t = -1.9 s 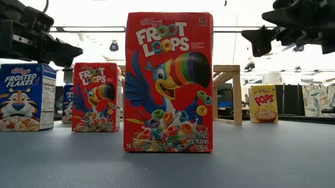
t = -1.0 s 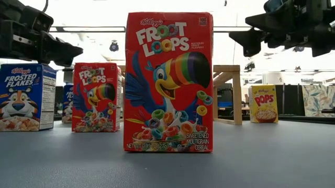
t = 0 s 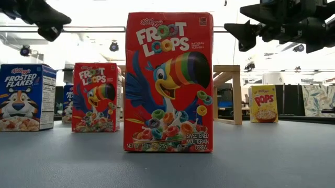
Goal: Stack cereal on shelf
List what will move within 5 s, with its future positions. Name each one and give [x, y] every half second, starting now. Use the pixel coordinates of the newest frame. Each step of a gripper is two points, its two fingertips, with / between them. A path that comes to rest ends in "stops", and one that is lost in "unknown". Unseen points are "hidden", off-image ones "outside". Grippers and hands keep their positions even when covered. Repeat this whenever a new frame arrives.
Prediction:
blue Frosted Flakes cereal box: [27, 97] [27, 97] [27, 97] [27, 97] [27, 97] [26, 97] [28, 87] [79, 28] [114, 1] hidden hidden
robot's left gripper: [71, 23]/[71, 23] [41, 33]/[41, 33] [43, 36]/[43, 36] [35, 46]/[28, 40] [31, 70]/[17, 64] [33, 81]/[19, 77] [38, 74]/[30, 71] [79, 13]/[76, 9] outside [128, 32]/[127, 30] [133, 50]/[131, 48]
robot's right gripper: [239, 11]/[226, 26] [238, 6]/[225, 20] [238, 3]/[224, 16] [237, 3]/[224, 15] [236, 7]/[223, 20] [233, 13]/[222, 24] [232, 14]/[221, 25] [232, 16]/[221, 27] [231, 19]/[221, 29] [228, 33]/[220, 39] [224, 30]/[218, 35]

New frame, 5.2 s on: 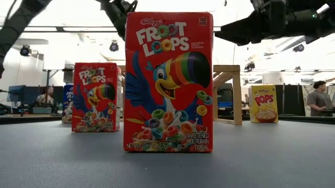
robot's left gripper: [137, 48]/[136, 46] [133, 56]/[132, 53] [133, 56]/[132, 53] [134, 56]/[133, 52] [131, 42]/[130, 39] [125, 38]/[123, 33] [118, 40]/[117, 38] [118, 56]/[118, 55] [123, 65]/[124, 62] [126, 67]/[126, 64] [129, 66]/[129, 63]

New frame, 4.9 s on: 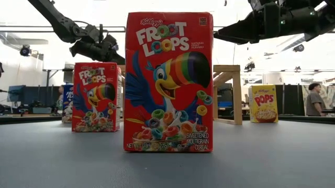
robot's left gripper: [129, 66]/[129, 63] [131, 64]/[130, 61] [131, 65]/[131, 63] [132, 65]/[132, 62] [128, 64]/[128, 61] [114, 52]/[113, 49] [105, 40]/[102, 34] [105, 42]/[101, 34] [114, 43]/[110, 34] [119, 43]/[116, 35] [124, 44]/[120, 35]
robot's right gripper: [220, 32]/[215, 36] [220, 32]/[215, 36] [220, 32]/[215, 36] [220, 32]/[215, 36] [220, 32]/[215, 36] [219, 31]/[215, 35] [220, 33]/[215, 38] [222, 25]/[216, 36] [223, 25]/[216, 36] [235, 29]/[230, 36] [247, 6]/[236, 22]

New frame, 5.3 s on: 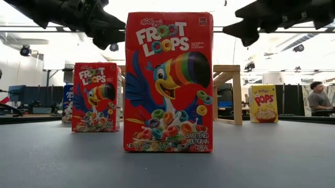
robot's left gripper: [130, 38]/[127, 29] [136, 41]/[133, 32] [136, 42]/[133, 33] [133, 44]/[130, 35] [134, 43]/[130, 35] [134, 43]/[131, 34] [134, 42]/[131, 34] [134, 43]/[131, 34] [132, 47]/[129, 39] [133, 42]/[129, 32] [133, 42]/[129, 32]
robot's right gripper: [236, 14]/[225, 29] [212, 24]/[202, 39] [190, 43]/[184, 56] [222, 31]/[220, 37] [250, 47]/[256, 49] [257, 48]/[265, 47] [258, 66]/[260, 62] [257, 77]/[258, 75] [258, 81]/[259, 80] [257, 85]/[258, 85] [255, 82]/[256, 83]

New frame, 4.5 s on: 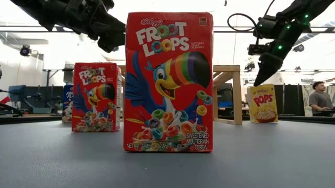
yellow Corn Pops cereal box: [263, 104] [265, 104] [267, 104] [267, 104] [267, 104] [267, 104] [269, 104] [267, 93] [254, 49] [235, 29] [218, 31]
robot's left gripper: [133, 42]/[129, 32] [133, 42]/[129, 32] [133, 42]/[129, 32] [133, 42]/[128, 33] [133, 43]/[128, 33] [133, 42]/[128, 33] [133, 43]/[128, 33] [133, 44]/[128, 35] [135, 38]/[131, 28] [143, 19]/[139, 6] [159, 25]/[159, 15]
robot's right gripper: [257, 85]/[258, 85] [255, 82]/[256, 83] [257, 83]/[258, 83] [257, 87]/[258, 87] [258, 81]/[259, 82] [265, 85]/[265, 83] [266, 90]/[266, 90] [263, 79]/[264, 80] [253, 35]/[253, 39] [238, 13]/[236, 19] [216, 19]/[214, 24]

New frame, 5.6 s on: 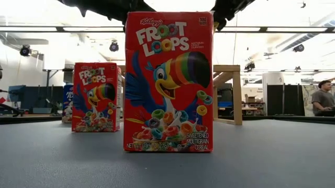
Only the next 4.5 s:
yellow Corn Pops cereal box: [199, 40] [193, 38] [191, 36] [188, 33] [184, 29] [177, 23] hidden [168, 22] [165, 14] [163, 3]
robot's left gripper: [159, 28]/[160, 19] [169, 44]/[174, 32] [171, 46]/[176, 36] [172, 44]/[174, 38] [171, 44]/[173, 39] [169, 32]/[170, 27] [171, 38]/[171, 33] [164, 31]/[164, 25] [159, 26]/[159, 20] [157, 12]/[156, 5]
robot's right gripper: [202, 25]/[200, 29] [191, 30]/[190, 34] [190, 27]/[189, 31] [189, 24]/[188, 28] [191, 17]/[189, 22] [200, 4]/[197, 10] [201, 4]/[199, 10] [204, 1]/[202, 6] outside/[189, 1] [183, 3]/[184, 10]

